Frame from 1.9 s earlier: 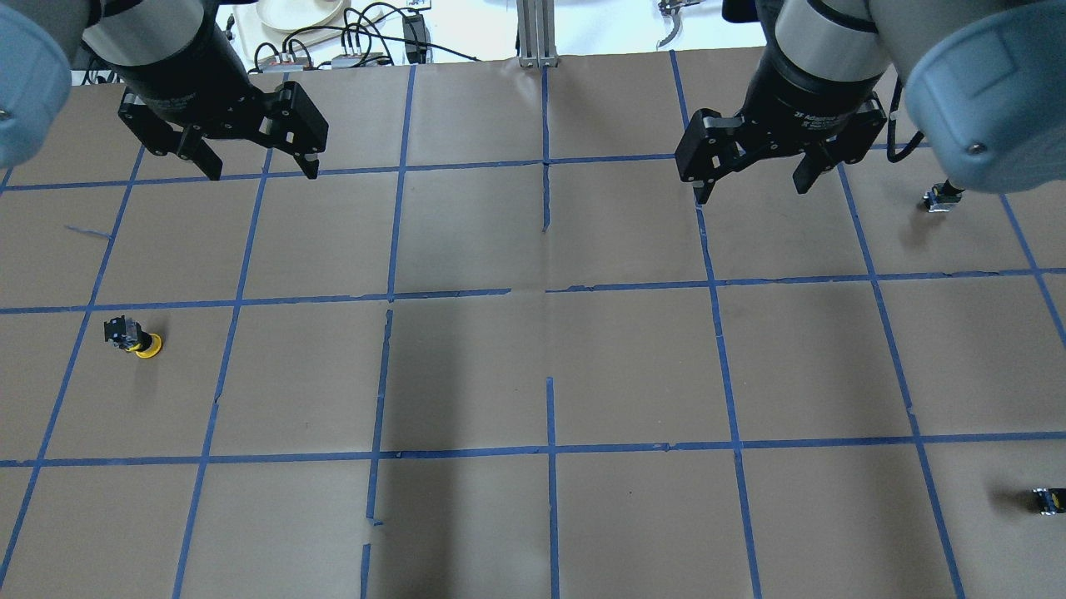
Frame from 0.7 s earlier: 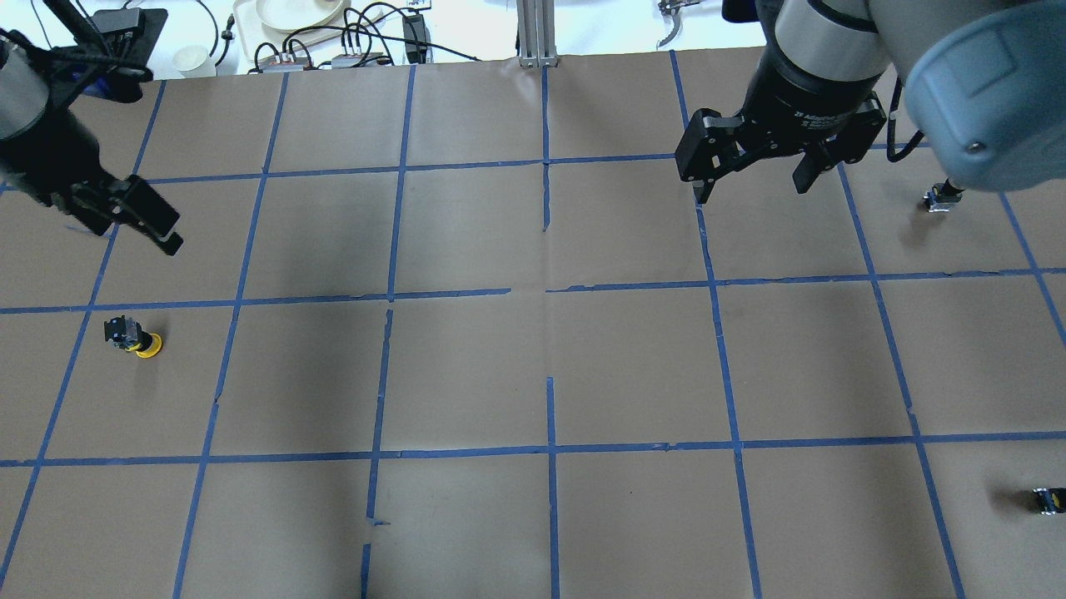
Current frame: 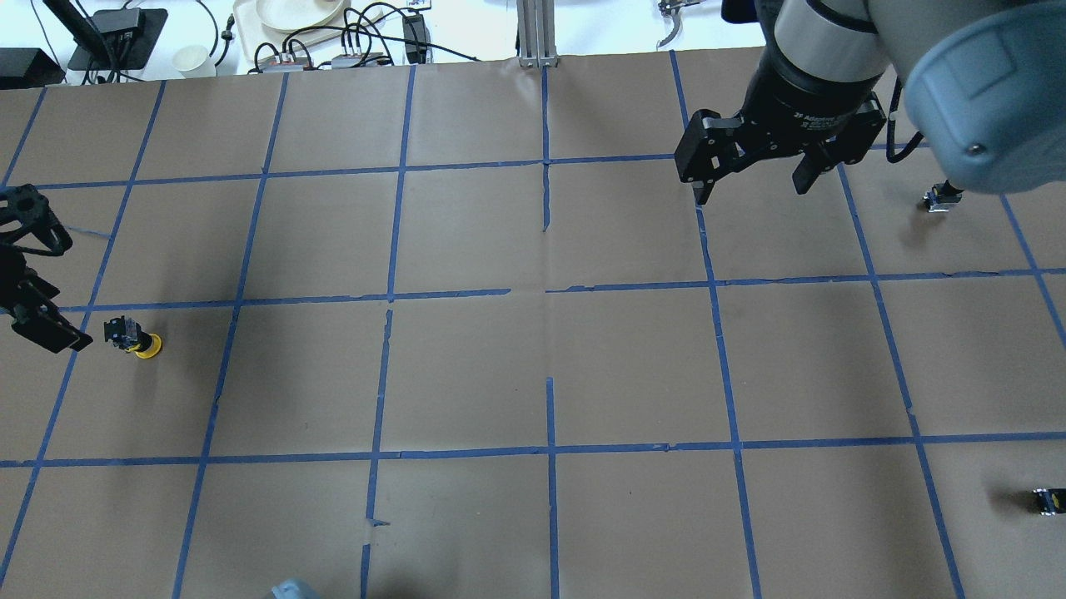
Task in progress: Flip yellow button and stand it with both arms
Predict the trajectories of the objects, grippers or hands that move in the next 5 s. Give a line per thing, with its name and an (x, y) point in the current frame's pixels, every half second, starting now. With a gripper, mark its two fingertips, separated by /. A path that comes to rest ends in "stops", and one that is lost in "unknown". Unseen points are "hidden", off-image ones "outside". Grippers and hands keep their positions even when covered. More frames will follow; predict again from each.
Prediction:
yellow push button: (133, 338) (133, 338) (133, 338) (133, 338) (135, 334) (162, 308) (253, 274) (342, 236) (456, 160) (495, 119) (498, 104)
robot's left gripper: (52, 293)/(84, 337) (84, 306)/(103, 355) (94, 301)/(109, 349) (107, 307)/(119, 353) (116, 320)/(122, 342) (137, 295)/(144, 315) (221, 269)/(232, 279) (335, 234)/(345, 230) (439, 178)/(444, 158) (483, 133)/(480, 102) (485, 129)/(482, 98)
robot's right gripper: (702, 195)/(794, 187) (702, 195)/(794, 187) (702, 195)/(794, 187) (701, 195)/(793, 187) (701, 195)/(793, 186) (704, 191)/(795, 184) (722, 158)/(809, 169) (704, 90)/(759, 143) (597, 70)/(621, 152) (569, 63)/(584, 158) outside/(597, 104)

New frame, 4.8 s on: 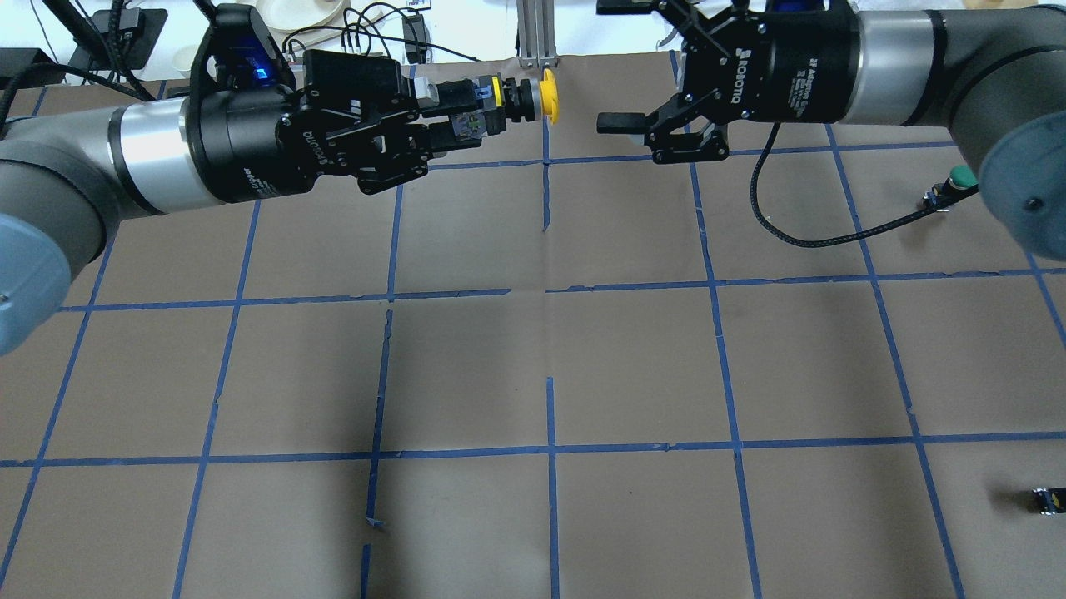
yellow push button: (498, 105) (498, 102) (498, 100) (506, 97) (515, 94) (527, 94) (641, 162) (869, 275) (988, 286) (993, 301) (997, 316)
robot's left gripper: (485, 129)/(481, 98) (485, 127)/(482, 96) (485, 126)/(482, 95) (485, 124)/(481, 93) (481, 130)/(475, 81) (471, 143)/(463, 74) (439, 182)/(453, 123) (380, 207)/(421, 168) (316, 193)/(383, 177) (241, 178)/(321, 172) (232, 184)/(314, 175)
robot's right gripper: outside/(601, 100) (554, 33)/(563, 142) (512, 46)/(528, 150) (507, 68)/(515, 118) (506, 45)/(514, 92) (536, 76)/(548, 117) (687, 177)/(712, 198) (850, 263)/(884, 272) (976, 275)/(1011, 283) (999, 294)/(1030, 302) (989, 308)/(1017, 316)

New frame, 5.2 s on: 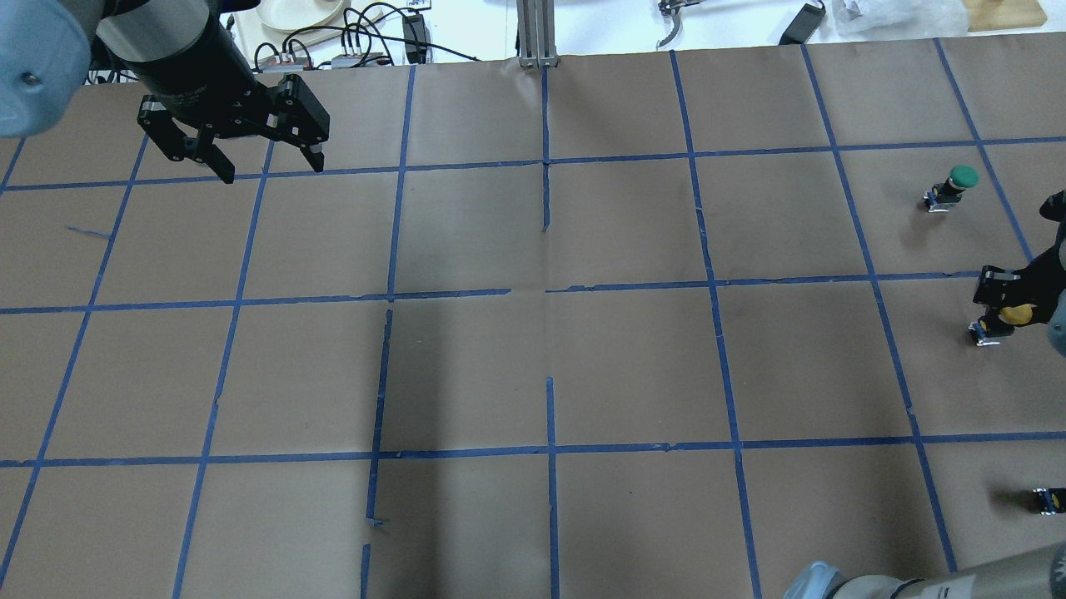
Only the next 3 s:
robot's left gripper: (235, 177)/(317, 167) (240, 170)/(322, 157) (250, 164)/(333, 150) (254, 162)/(337, 147) stops
robot's right gripper: (990, 313)/(1019, 321) (987, 300)/(1048, 318) (983, 263)/(1060, 281) (950, 196)/(1034, 208) (823, 172)/(915, 177) (697, 185)/(790, 177) (676, 173)/(769, 167)

